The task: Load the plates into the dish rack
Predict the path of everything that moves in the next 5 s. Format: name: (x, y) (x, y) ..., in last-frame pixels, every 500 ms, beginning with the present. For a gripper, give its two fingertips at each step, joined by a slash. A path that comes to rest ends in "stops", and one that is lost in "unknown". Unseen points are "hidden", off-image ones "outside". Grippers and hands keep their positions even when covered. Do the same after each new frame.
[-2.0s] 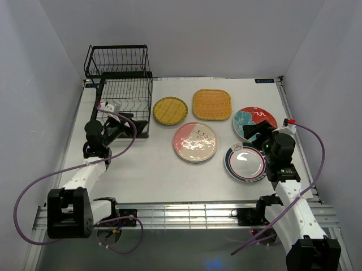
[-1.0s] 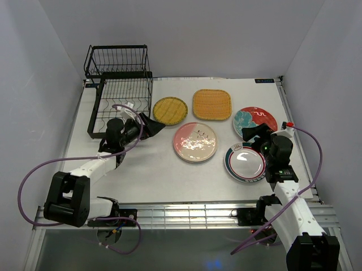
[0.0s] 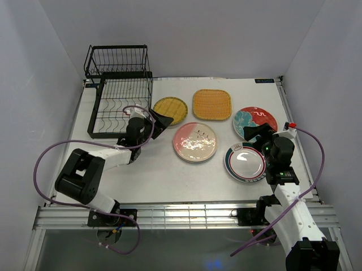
robot's left gripper: (165, 126)/(173, 119) (165, 124)/(172, 115) (168, 126)/(173, 118) (169, 126)/(172, 121) (170, 123)/(172, 119) (169, 122)/(170, 122) (168, 123)/(170, 119) (167, 123)/(169, 119) (160, 122)/(163, 118) (157, 119)/(160, 115) (154, 117)/(157, 113)
robot's right gripper: (245, 127)/(257, 136) (246, 127)/(257, 136) (246, 127)/(257, 136) (248, 127)/(259, 137) (249, 127)/(260, 137) (250, 127)/(261, 137) (250, 127)/(261, 137) (242, 126)/(253, 132) (214, 114)/(227, 119) (193, 107)/(205, 113) (182, 106)/(192, 112)

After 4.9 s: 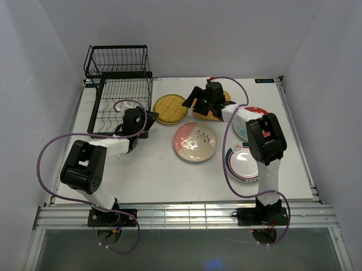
robot's left gripper: (155, 117)/(157, 113) (155, 116)/(157, 113) (155, 116)/(157, 112) (153, 117)/(158, 110) (156, 122)/(160, 115) (156, 121)/(160, 115) (158, 121)/(165, 114) (158, 127)/(166, 116) (165, 129)/(171, 117) (168, 127)/(172, 114) (167, 127)/(172, 115)
robot's right gripper: (183, 105)/(193, 110) (181, 108)/(191, 113) (180, 110)/(187, 114) (182, 110)/(184, 111) (183, 110)/(184, 110) (182, 107)/(183, 108) (181, 104)/(182, 105) (183, 103)/(183, 103) (183, 104)/(184, 105) (184, 105)/(185, 106) (185, 101)/(185, 101)

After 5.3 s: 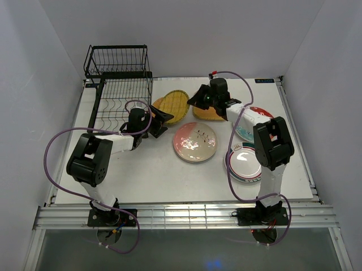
round yellow bamboo plate with green rim: (174, 107) (184, 107) (186, 110) (185, 114) (184, 117) (183, 118) (168, 103) (136, 66) (110, 50) (88, 42) (80, 38)
robot's left gripper: (166, 127)/(172, 116) (165, 127)/(171, 117) (168, 122)/(173, 115) (170, 121)/(174, 116) (173, 118)/(173, 118) (171, 119)/(171, 119) (156, 100)/(156, 100) (123, 69)/(124, 69) (81, 48)/(81, 48) (70, 42)/(70, 42) (70, 41)/(71, 41)
robot's right gripper: (188, 102)/(189, 102) (202, 103)/(202, 104) (201, 108)/(202, 108) (201, 113)/(201, 113) (203, 116)/(204, 116) (203, 119)/(213, 122) (211, 133)/(223, 136) (211, 133)/(222, 135) stops

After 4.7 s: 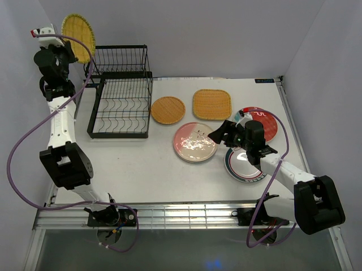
round yellow bamboo plate with green rim: (78, 38) (81, 37) (86, 39) (88, 43) (88, 45) (90, 47) stops
robot's left gripper: (67, 41)/(67, 41) (75, 37)/(76, 37) (78, 42)/(78, 42) (80, 46)/(81, 46) (79, 48)/(79, 48) (82, 52)/(83, 52) stops

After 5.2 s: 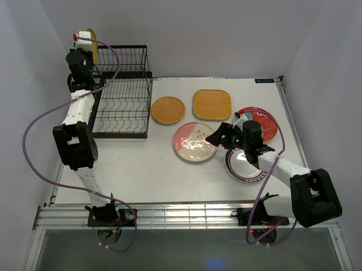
robot's left gripper: (83, 49)/(84, 49) (84, 51)/(85, 51) (83, 49)/(87, 49) (77, 50)/(85, 50) (68, 51)/(85, 51) (68, 58)/(89, 56) (131, 88)/(147, 91) (152, 109)/(166, 112) (152, 110)/(166, 113) (145, 109)/(160, 109) (141, 108)/(157, 108)
robot's right gripper: (206, 138)/(217, 140) (206, 138)/(217, 141) (206, 139)/(217, 141) (206, 139)/(217, 141) (206, 139)/(217, 141) (206, 139)/(217, 141) (207, 137)/(219, 140) (214, 132)/(226, 136) (215, 132)/(227, 137) (202, 123)/(214, 128) (185, 108)/(196, 112)

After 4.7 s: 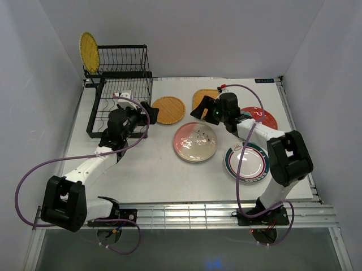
round orange woven plate: (168, 110) (168, 110) (168, 110) (168, 110) (170, 113) (177, 120) (183, 127) (187, 129) (186, 130) (183, 131) (180, 133)
robot's left gripper: (142, 108)/(158, 109) (140, 108)/(156, 108) (140, 109)/(156, 108) (141, 109)/(156, 108) (143, 111)/(158, 110) (148, 113)/(162, 112) (151, 114)/(165, 115) (155, 117)/(165, 121) (163, 123)/(168, 128) (165, 124)/(169, 129) (166, 125)/(168, 127)
robot's right gripper: (192, 114)/(203, 118) (182, 111)/(193, 116) (176, 106)/(187, 110) (178, 111)/(183, 113) (180, 110)/(180, 110) (187, 114)/(187, 114) (198, 123)/(199, 123) (205, 128)/(206, 128) (204, 127)/(204, 127) (201, 128)/(201, 128) (198, 130)/(198, 130)

